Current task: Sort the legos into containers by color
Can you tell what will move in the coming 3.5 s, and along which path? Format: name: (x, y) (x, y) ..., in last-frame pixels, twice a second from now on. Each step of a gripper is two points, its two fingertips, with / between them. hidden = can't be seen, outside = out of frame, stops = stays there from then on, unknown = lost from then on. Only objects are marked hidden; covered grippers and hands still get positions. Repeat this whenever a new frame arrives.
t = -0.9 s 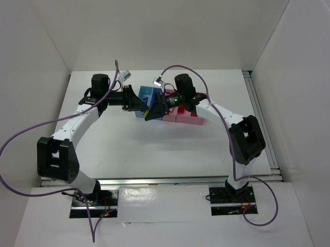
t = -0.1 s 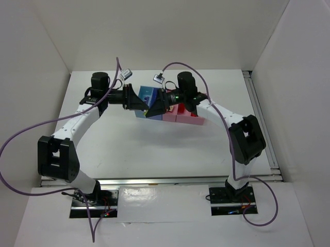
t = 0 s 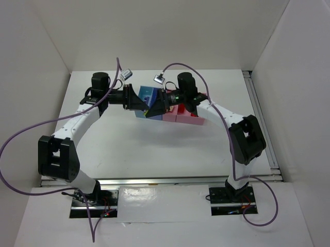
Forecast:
dark blue lego brick: (144, 109) (142, 102) (136, 100) (126, 106) (125, 108) hidden (158, 107) (159, 106)
lime green lego brick: (146, 112) hidden hidden hidden (147, 94) hidden hidden hidden
robot's left gripper: (148, 108)/(149, 108) (148, 104)/(149, 103) (134, 103)/(138, 101) (126, 111)/(130, 109) (126, 110)/(131, 108) (147, 101)/(152, 100) (151, 102)/(162, 101) (151, 99)/(163, 98)
robot's right gripper: (145, 116)/(146, 115) (148, 117)/(151, 117) (149, 99)/(155, 99) (140, 96)/(146, 96) (139, 95)/(149, 96) (192, 73)/(205, 77) (199, 91)/(215, 96) (205, 91)/(222, 98)

